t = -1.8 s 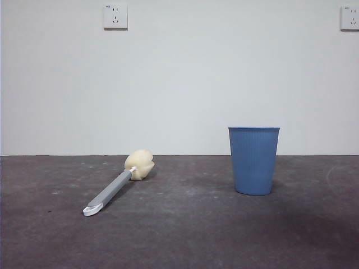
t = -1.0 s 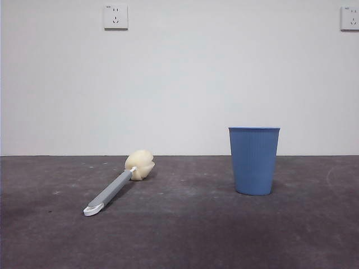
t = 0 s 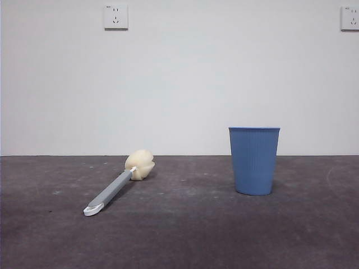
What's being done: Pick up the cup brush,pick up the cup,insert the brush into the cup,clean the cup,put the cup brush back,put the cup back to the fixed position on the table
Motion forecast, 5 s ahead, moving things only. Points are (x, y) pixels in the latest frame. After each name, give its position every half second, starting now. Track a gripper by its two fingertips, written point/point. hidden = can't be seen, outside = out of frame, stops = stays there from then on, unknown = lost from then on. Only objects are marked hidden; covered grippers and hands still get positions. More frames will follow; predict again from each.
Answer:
sponge cup brush with grey handle: (119, 183) (119, 183) (119, 183) (119, 183) (119, 183) (119, 183) (119, 183) (128, 176) (113, 90) (91, 39) (78, 40)
left gripper: outside outside (0, 48)/(36, 30) (57, 128)/(107, 116) (88, 168)/(138, 168) (84, 187)/(135, 191) (90, 199)/(122, 203) (102, 190)/(118, 195) (85, 103)/(96, 106) (57, 55)/(68, 55) (37, 56)/(48, 55)
right gripper: outside outside outside outside outside outside outside outside (301, 13)/(347, 63) (267, 100)/(318, 125) (236, 155)/(285, 164)

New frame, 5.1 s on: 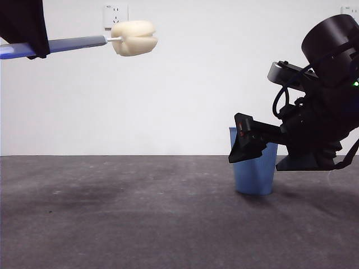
sponge cup brush with grey handle: (76, 43) (76, 43) (76, 44) (66, 64) (76, 96) (118, 126) (150, 145) (118, 145) (131, 131) (137, 139) (66, 91)
blue ribbed plastic cup: (254, 160) (255, 160) (258, 157) (268, 143) (282, 136) (282, 145) (253, 157) (252, 157) (251, 155) (243, 152) (252, 148)
left gripper: (32, 58)/(44, 57) (32, 58)/(44, 57) (30, 59)/(42, 58) outside outside (25, 130)/(12, 133) (77, 146)/(68, 151) (17, 141)/(7, 146) (43, 125)/(34, 128) (58, 134)/(49, 138) outside
right gripper: (230, 161)/(277, 168) (231, 160)/(275, 165) (235, 159)/(275, 162) (255, 159)/(279, 154) (287, 166)/(278, 150) (297, 183)/(268, 160) (272, 199)/(241, 168) (269, 202)/(240, 169) (266, 198)/(240, 166) (256, 194)/(234, 164) (253, 187)/(245, 159)

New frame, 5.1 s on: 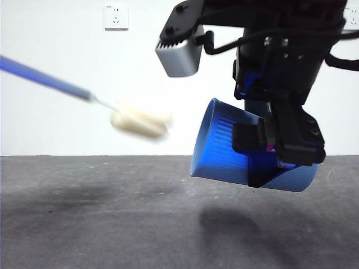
sponge cup brush with grey handle: (56, 84) (64, 56) (98, 144) (114, 174) (115, 181) stops
blue ribbed plastic cup: (253, 147) (262, 77) (277, 13) (281, 0) (280, 1) (266, 34) (253, 96) (244, 149) (248, 154) (254, 161) (254, 161)
left gripper: outside (4, 48)/(15, 49) (67, 145)/(80, 147) (90, 184)/(105, 188) (88, 196)/(120, 195) (80, 186)/(122, 182) (78, 116)/(118, 104) (54, 71)/(93, 55) (54, 70)/(91, 55) (49, 74)/(86, 60) (45, 80)/(76, 68)
right gripper: (253, 186)/(247, 159) (242, 103)/(269, 92) outside outside (251, 0)/(303, 8) (239, 39)/(291, 43) (230, 99)/(275, 104) (224, 155)/(264, 155) (228, 161)/(268, 160) (233, 193)/(282, 189) (280, 133)/(331, 141)

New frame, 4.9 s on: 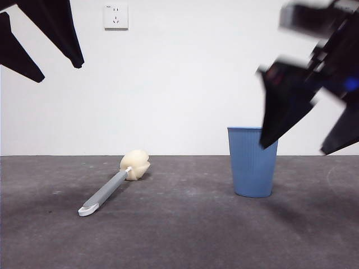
left gripper: (42, 81)/(79, 67) (59, 74)/(65, 70) (41, 44)/(48, 41) (31, 25)/(37, 24) outside outside outside outside outside outside outside
right gripper: (263, 147)/(324, 152) (348, 82)/(358, 95) (354, 87)/(358, 99) (357, 90)/(358, 102) (357, 90)/(358, 102) (357, 90)/(358, 102) (354, 48)/(358, 63) outside outside outside outside

